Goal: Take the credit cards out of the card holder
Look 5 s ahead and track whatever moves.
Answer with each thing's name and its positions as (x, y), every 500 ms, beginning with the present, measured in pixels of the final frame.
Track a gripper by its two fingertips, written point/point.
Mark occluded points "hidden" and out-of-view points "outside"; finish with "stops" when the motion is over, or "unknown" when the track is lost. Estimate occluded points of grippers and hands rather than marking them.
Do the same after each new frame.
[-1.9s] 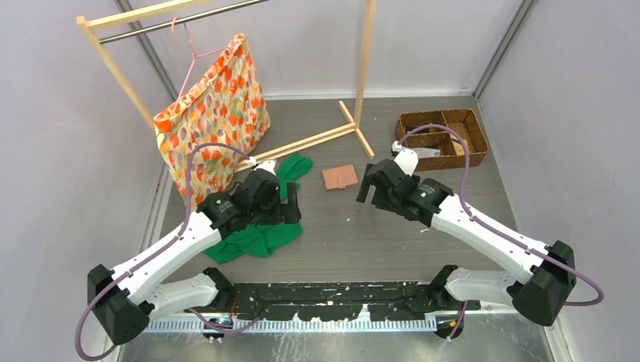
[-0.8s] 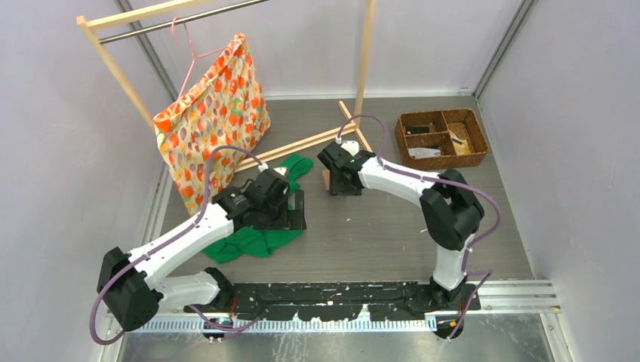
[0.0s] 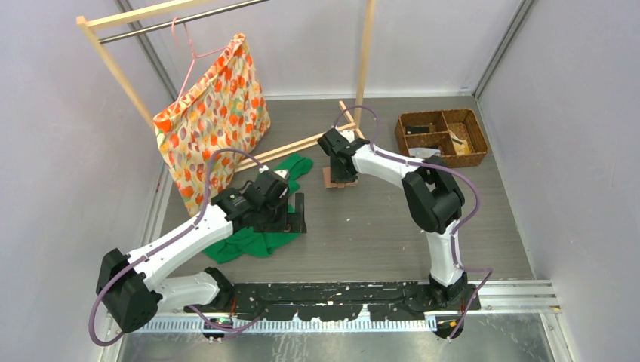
brown leather card holder: (340, 177) (345, 187) (348, 193) (352, 193) (353, 194) (356, 193) (355, 194) (353, 196) (354, 197) (358, 216) (357, 222)
robot's left gripper: (276, 230)/(305, 230) (276, 231)/(305, 231) (296, 230)/(323, 229) (325, 190)/(348, 189) (332, 195)/(351, 197) (340, 224)/(360, 226) (311, 205)/(334, 204) (302, 212)/(327, 211) (298, 212)/(322, 210) (299, 215)/(324, 213) (325, 205)/(349, 205)
robot's right gripper: (339, 181)/(346, 181) (346, 191)/(346, 191) (362, 224)/(362, 224) (363, 193)/(371, 196) (373, 200)/(381, 203) (376, 199)/(384, 202) (361, 187)/(374, 193) (355, 190)/(364, 195) (359, 195)/(360, 196) (365, 214)/(365, 214) (360, 218)/(372, 220)

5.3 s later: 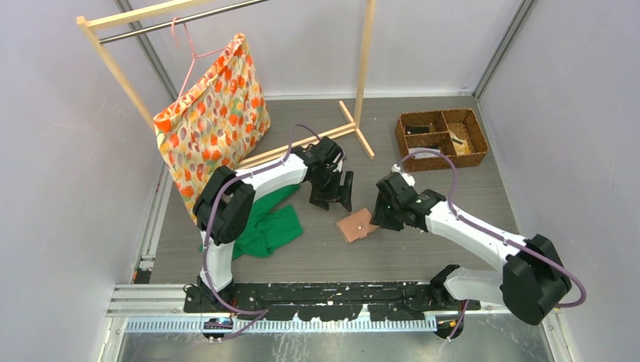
brown leather card holder: (357, 225) (357, 225) (348, 221) (343, 218) stops
robot's left gripper: (330, 209)/(351, 209) (330, 217)/(350, 218) (317, 216)/(338, 214) (321, 218)/(337, 213) (323, 218)/(337, 212) (327, 218)/(337, 214) stops
robot's right gripper: (372, 222)/(381, 225) (376, 234)/(378, 235) (357, 207)/(360, 208) (358, 210)/(363, 212) (345, 211)/(353, 211) (345, 214)/(355, 214) (346, 213)/(351, 213) (357, 216)/(357, 216) (352, 214)/(358, 214) (344, 215)/(355, 215) (343, 217)/(355, 216)

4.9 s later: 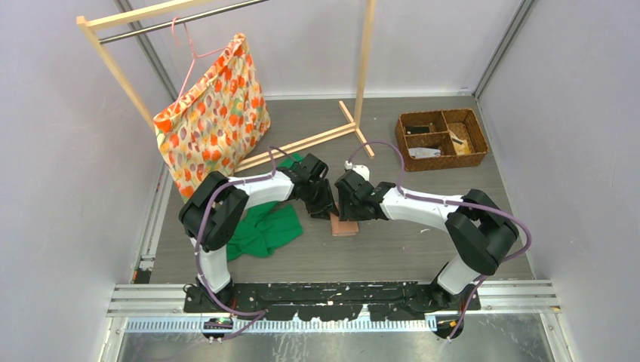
brown leather card holder: (344, 218) (344, 218) (344, 218) (344, 218) (344, 218) (344, 219) (339, 217) (335, 216) (325, 217) (317, 217) (318, 218)
robot's left gripper: (331, 218)/(338, 215) (331, 218)/(338, 215) (330, 218)/(338, 215) (320, 223)/(340, 223) (335, 215)/(359, 222) (337, 220)/(355, 227) (336, 215)/(354, 223) (340, 212)/(340, 212) (318, 204)/(319, 204) (314, 211)/(314, 211) (314, 213)/(315, 213)
robot's right gripper: (343, 216)/(355, 216) (350, 215)/(354, 215) (357, 214)/(364, 215) (373, 214)/(381, 217) (386, 215)/(398, 220) (394, 220)/(407, 226) (393, 221)/(406, 228) (391, 221)/(404, 227) (369, 207)/(384, 215) (341, 223)/(355, 229) (339, 218)/(340, 218)

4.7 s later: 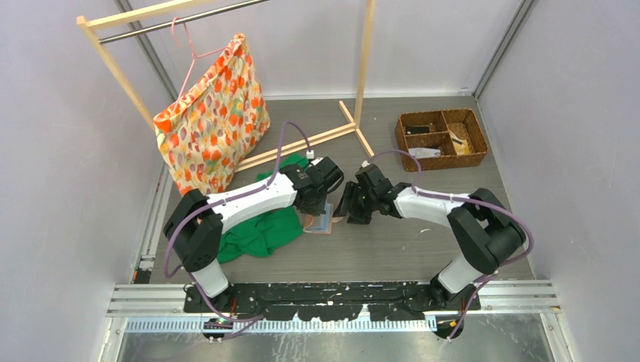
brown leather card holder: (317, 217) (318, 218) (327, 221) (331, 223) stops
robot's left gripper: (314, 212)/(314, 212) (315, 214)/(316, 214) (310, 224)/(311, 224) (303, 216)/(313, 217) (329, 221)/(336, 222) (329, 230)/(332, 230) (329, 230)/(332, 230) (326, 227)/(329, 227) (322, 224)/(325, 224) (309, 227)/(312, 227) (309, 228)/(312, 228)
robot's right gripper: (335, 215)/(347, 220) (343, 217)/(343, 217) (353, 213)/(353, 213) (358, 218)/(358, 218) (361, 219)/(361, 219) (366, 222)/(372, 223) (355, 207)/(365, 210) (350, 223)/(360, 227) stops

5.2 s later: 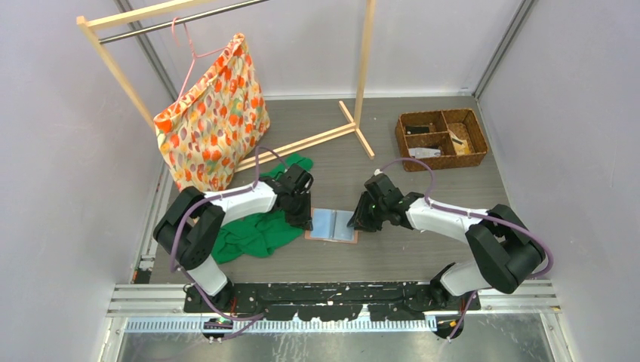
robot's right gripper: (349, 225)/(354, 227) (345, 220)/(350, 222) (344, 219)/(349, 221) (347, 213)/(356, 217) (345, 216)/(354, 219) (349, 222)/(358, 225) (347, 223)/(357, 226) (347, 225)/(356, 227) (344, 223)/(354, 225) (339, 218)/(348, 221) (337, 217)/(346, 220)

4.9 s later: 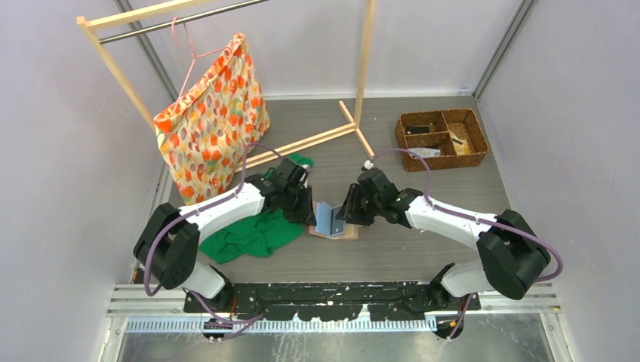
robot's left gripper: (311, 224)/(316, 223) (320, 215)/(326, 213) (329, 217)/(335, 215) (325, 222)/(334, 220) (329, 225)/(335, 223) (330, 226)/(335, 225) (330, 227)/(334, 226) (329, 227)/(331, 226) (325, 226)/(325, 226) (321, 227)/(322, 226) (318, 227)/(322, 225)

